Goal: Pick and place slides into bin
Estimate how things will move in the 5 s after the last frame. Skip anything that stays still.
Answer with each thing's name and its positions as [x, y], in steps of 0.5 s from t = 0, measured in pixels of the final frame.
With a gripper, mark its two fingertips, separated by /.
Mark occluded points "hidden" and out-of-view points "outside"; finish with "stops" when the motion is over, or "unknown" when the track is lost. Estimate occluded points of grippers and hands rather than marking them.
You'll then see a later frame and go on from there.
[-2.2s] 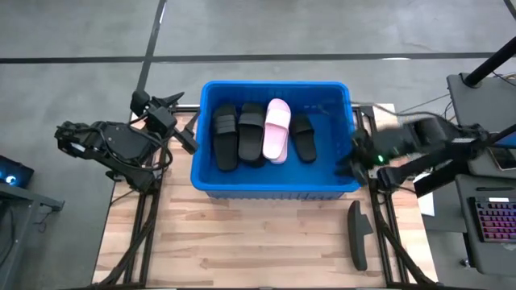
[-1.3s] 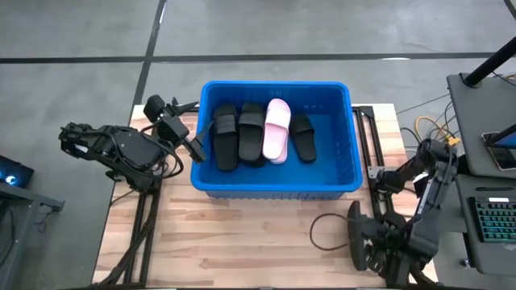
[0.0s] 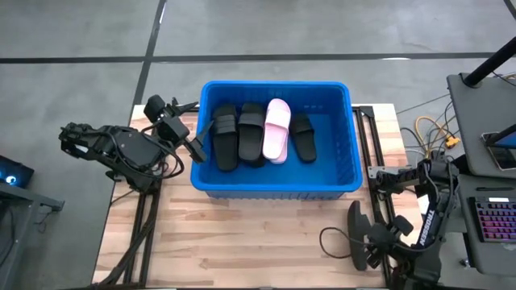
black slide sandal: [358, 234] [358, 234] [353, 242] [348, 251] [324, 214] [303, 143] [302, 130] [306, 131] [303, 128] stops
robot's left gripper: [199, 103]/[213, 119] [199, 103]/[213, 119] [199, 103]/[213, 120] [199, 103]/[213, 120] [200, 104]/[214, 120] [195, 100]/[209, 116] [182, 92]/[196, 108] [170, 84]/[185, 100] [164, 81]/[179, 97] stops
robot's right gripper: [369, 238]/[378, 229] [366, 236]/[374, 228] [370, 238]/[370, 238] [365, 247]/[365, 247] [324, 213]/[324, 213] [311, 138]/[311, 138] [321, 109]/[321, 109] [317, 118]/[317, 118] [313, 124]/[313, 124] [315, 121]/[315, 121] [316, 118]/[316, 118]

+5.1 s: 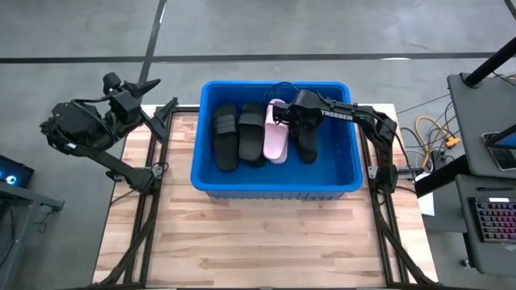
robot's left gripper: [162, 80]/[177, 97] [162, 81]/[177, 97] [163, 81]/[178, 98] [163, 81]/[178, 98] [163, 81]/[178, 98] [170, 85]/[185, 101] [190, 94]/[205, 110] [201, 97]/[216, 113] [204, 98]/[219, 114] [204, 98]/[219, 114] [214, 125]/[216, 129]
robot's right gripper: [316, 118]/[316, 118] [310, 123]/[310, 123] [309, 126]/[310, 126] [304, 135]/[312, 129] [267, 116]/[275, 110] [275, 141]/[277, 132] [331, 154]/[331, 154] [340, 145]/[340, 145] [340, 155]/[340, 155] stops

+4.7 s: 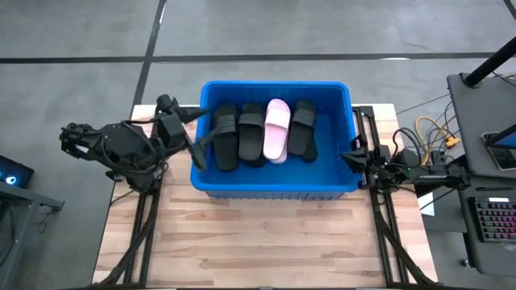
robot's left gripper: [212, 106]/[223, 122] [227, 141]/[227, 142] [220, 130]/[220, 130] [202, 155]/[202, 155] [194, 166]/[194, 166] [196, 166]/[196, 166] [202, 165]/[202, 165] stops
robot's right gripper: [341, 154]/[341, 154] [339, 149]/[339, 149] [338, 147]/[338, 147] [338, 147]/[338, 147] [335, 147]/[335, 147] [329, 156]/[329, 156] stops

